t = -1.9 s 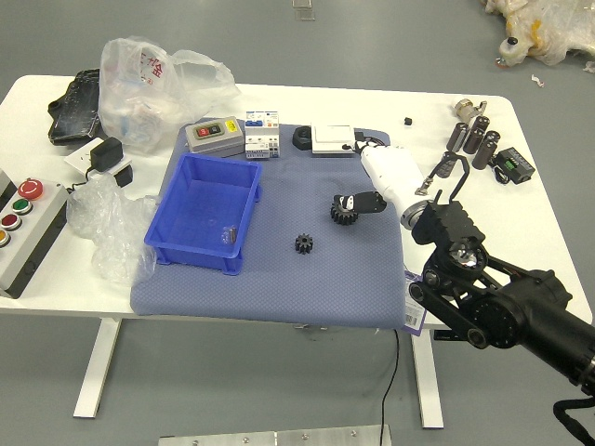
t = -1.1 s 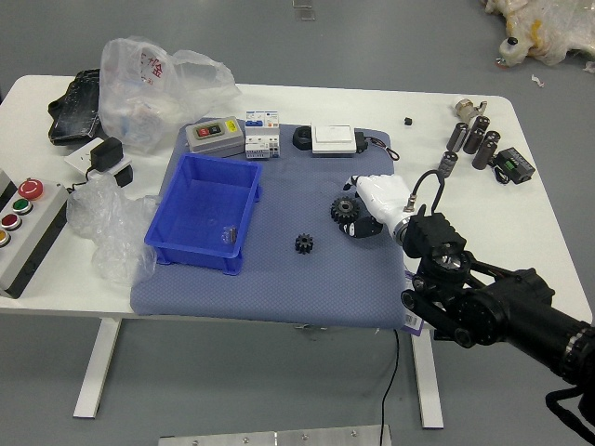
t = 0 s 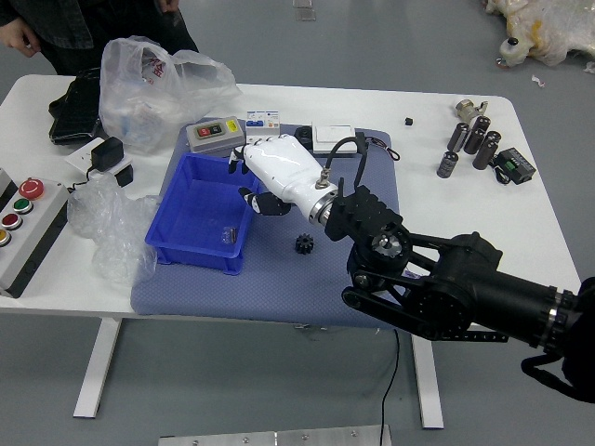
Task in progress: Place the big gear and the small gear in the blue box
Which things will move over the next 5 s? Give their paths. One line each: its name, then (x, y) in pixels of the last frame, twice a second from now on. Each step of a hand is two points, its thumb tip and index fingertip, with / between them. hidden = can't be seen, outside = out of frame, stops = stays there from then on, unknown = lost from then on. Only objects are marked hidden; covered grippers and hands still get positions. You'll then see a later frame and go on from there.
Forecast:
big black gear: hidden (295, 194) (295, 194) (295, 194) (300, 197) (315, 203) (329, 209) (343, 215) stops
white robot hand: (241, 190)/(231, 170) (290, 167)/(284, 138) (305, 197)/(308, 149) (308, 213)/(317, 164) (297, 209)/(305, 172) (290, 209)/(298, 164) (283, 208)/(291, 156) (276, 208)/(284, 148) (275, 207)/(283, 145) (321, 214)/(334, 162) (333, 221)/(348, 174)
human hand on the left: (38, 49)/(31, 55) (69, 25)/(62, 29) (105, 31)/(98, 35) (126, 35)/(120, 38) (128, 32)/(122, 34) (132, 25)/(126, 27) (136, 18)/(130, 19) (140, 11)/(134, 12) (139, 29)/(130, 33) (132, 37)/(124, 41) (106, 29)/(114, 32)
human hand on the right: (165, 10)/(171, 11) (284, 73)/(293, 74) (307, 76)/(315, 77) (319, 77)/(327, 77) (322, 90)/(331, 91) (333, 126)/(343, 127) (345, 161)/(355, 164) (357, 196)/(367, 201) (370, 97)/(379, 98) (319, 69)/(316, 69) (347, 87)/(340, 89)

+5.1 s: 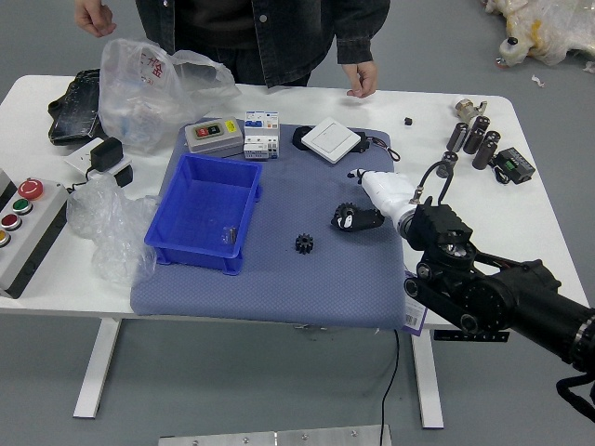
big black gear: (346, 216) (346, 216) (347, 215) (325, 196) (256, 193) (231, 192) (227, 203) (220, 217) stops
small black gear: (304, 243) (304, 243) (304, 243) (302, 243) (263, 256) (255, 260) (255, 260) (255, 260) (266, 258) (277, 255) (287, 253)
crumpled clear plastic wrap: (113, 228) (113, 228) (113, 228) (113, 228) (107, 232) (104, 240) stops
purple and white card: (412, 303) (412, 303) (412, 303) (410, 303) (403, 310) (403, 311) (403, 311) hidden hidden hidden hidden
white robot hand: (333, 222)/(349, 176) (326, 230)/(341, 182) (336, 228)/(346, 196) (315, 211)/(322, 180) (247, 209)/(249, 176) (224, 209)/(225, 175) (221, 221)/(219, 187) (217, 235)/(212, 201) (230, 233)/(227, 198) (244, 231)/(242, 196) (258, 229)/(256, 193)
human hand on the left: (100, 27)/(112, 30) (118, 31)/(125, 33) (98, 9)/(101, 12) (114, 28)/(121, 30) (118, 28)/(126, 32) (100, 6)/(103, 10) (146, 43)/(150, 50) (149, 43)/(152, 50) (148, 42)/(151, 49) stops
human hand on the right: (358, 92)/(350, 94) (342, 92)/(335, 93) (352, 92)/(344, 91) (347, 91)/(350, 89) (366, 95)/(377, 93) (371, 117)/(378, 112) (389, 143)/(398, 148) (401, 154)/(403, 159) (388, 139)/(391, 143) (375, 124)/(378, 128) (363, 109)/(366, 112)

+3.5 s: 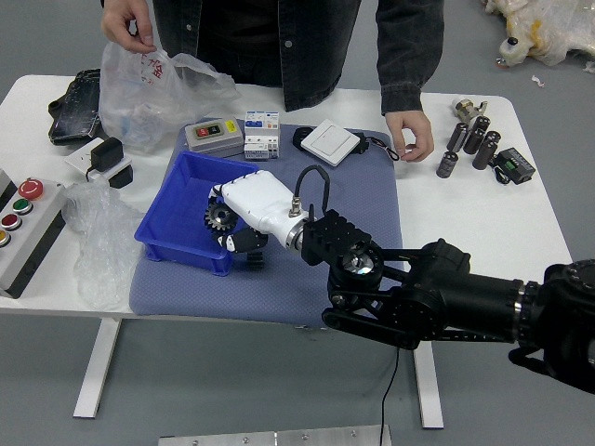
small black gear: (255, 260) (266, 258) (277, 255) (287, 253) (298, 251) (309, 248) (320, 246) (331, 244) (342, 241) (353, 239) (362, 237)
blue box: (198, 212) (202, 212) (206, 213) (209, 213) (213, 214) (217, 214) (221, 215) (225, 215) (228, 216) (232, 216) (235, 216)
blue-grey mat: (273, 226) (277, 226) (281, 226) (285, 226) (289, 226) (293, 226) (297, 226) (301, 226) (304, 226) (308, 226) (311, 226)
grey push-button switch: (214, 137) (217, 137) (220, 137) (223, 138) (226, 138) (229, 138) (231, 139) (234, 139) (237, 140) (240, 140) (243, 140)
white circuit breaker: (261, 135) (264, 135) (267, 135) (270, 136) (273, 136) (276, 136) (279, 136) (282, 137) (285, 137) (288, 137) (290, 138)
white square device: (330, 143) (333, 143) (336, 143) (338, 143) (341, 143) (344, 144) (347, 144) (349, 144) (352, 144) (355, 144) (357, 144)
black power adapter with cable: (338, 141) (341, 141) (344, 141) (347, 141) (349, 141) (352, 141) (355, 141) (358, 141) (360, 141) (363, 141) (365, 141)
white robot hand: (217, 235)/(212, 201) (230, 233)/(227, 198) (244, 231)/(242, 196) (258, 229)/(256, 193) (271, 227)/(271, 190) (285, 225)/(286, 188) (299, 223)/(301, 185) (312, 221)/(316, 183) (326, 219)/(330, 180) (340, 217)/(345, 178) (352, 220)/(357, 180)
human hand on the left: (149, 43)/(152, 50) (148, 42)/(151, 49) (147, 42)/(149, 48) (146, 42)/(147, 47) (145, 41)/(145, 46) (144, 41)/(143, 45) (142, 40)/(142, 44) (141, 40)/(140, 44) (140, 40)/(138, 43) stops
human hand on the right: (401, 154)/(403, 159) (388, 139)/(391, 143) (375, 124)/(378, 128) (363, 109)/(366, 112) (350, 94)/(353, 97) (337, 78)/(341, 81) (324, 63)/(328, 66) (312, 48)/(316, 50) (299, 33)/(303, 35) (286, 18)/(291, 19) (274, 13)/(279, 12)

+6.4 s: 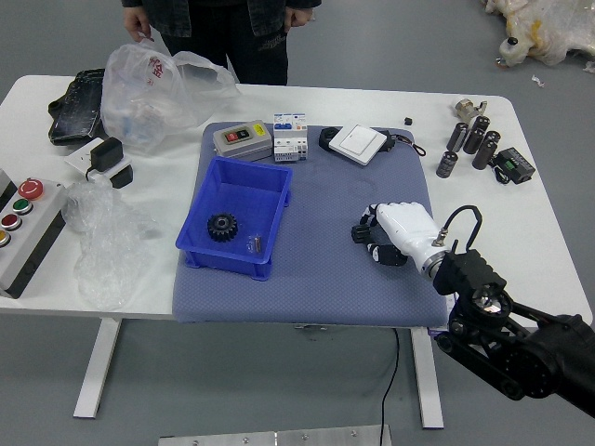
small black gear: (361, 234) (337, 190) (240, 199) (240, 214) (250, 225) stops
white robot hand: (366, 242)/(363, 222) (346, 198)/(338, 177) (249, 206)/(238, 187) (250, 222)/(237, 201) (249, 223)/(229, 180) (292, 152)/(289, 101) (367, 140)/(377, 104) (395, 162)/(401, 136) (401, 157)/(416, 131) (395, 146)/(409, 121) (406, 143)/(421, 124)
human hand on the left: (149, 34)/(145, 42) (145, 22)/(147, 30) (114, 3)/(113, 6) outside outside outside outside outside outside outside outside
human hand on the right: (286, 31)/(293, 26) (287, 37)/(295, 34) (232, 55)/(239, 53) (68, 49)/(75, 47) outside outside outside outside outside outside outside

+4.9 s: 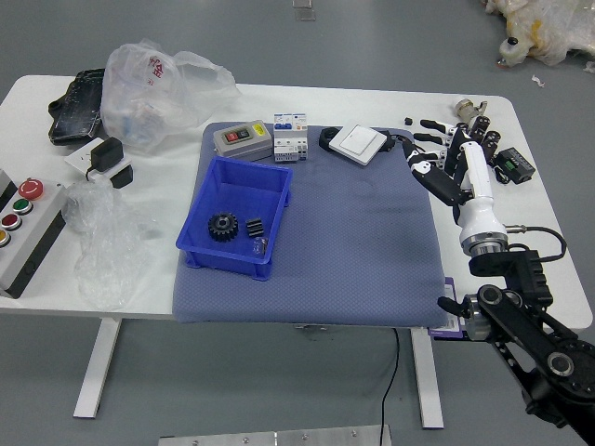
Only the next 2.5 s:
white robot hand: (405, 141)/(421, 122) (409, 151)/(419, 135) (410, 159)/(415, 147) (399, 166)/(403, 154) (392, 172)/(395, 161) (381, 177)/(383, 168)

